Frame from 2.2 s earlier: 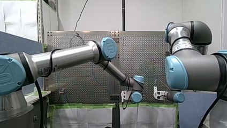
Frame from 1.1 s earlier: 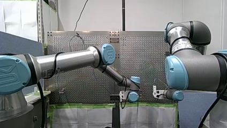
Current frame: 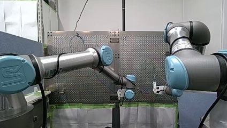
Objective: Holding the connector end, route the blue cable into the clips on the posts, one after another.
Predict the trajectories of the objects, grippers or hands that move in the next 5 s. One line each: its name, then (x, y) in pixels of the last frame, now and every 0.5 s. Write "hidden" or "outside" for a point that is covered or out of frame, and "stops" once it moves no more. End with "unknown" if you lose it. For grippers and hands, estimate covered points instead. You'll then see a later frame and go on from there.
robot's left gripper: (133, 91) (132, 90) (132, 89) (133, 91) (136, 91) (140, 94) (142, 92) (142, 92) (142, 92) (144, 88) (151, 80)

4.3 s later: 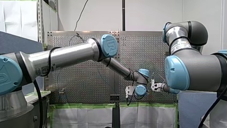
blue cable: (100, 75) (100, 75) (100, 75) (100, 75) (100, 75) (100, 75) (100, 75) (100, 75) (101, 75) (102, 71) (105, 65)
robot's left gripper: (142, 91) (148, 83) (154, 75) (143, 67) (135, 59) (130, 51) (126, 48) (117, 43) (112, 51) (109, 67) (104, 75)
robot's right gripper: (152, 86) (153, 86) (153, 86) (153, 86) (153, 86) (153, 86) (153, 86) (154, 87) (155, 87) (158, 81) (159, 70)

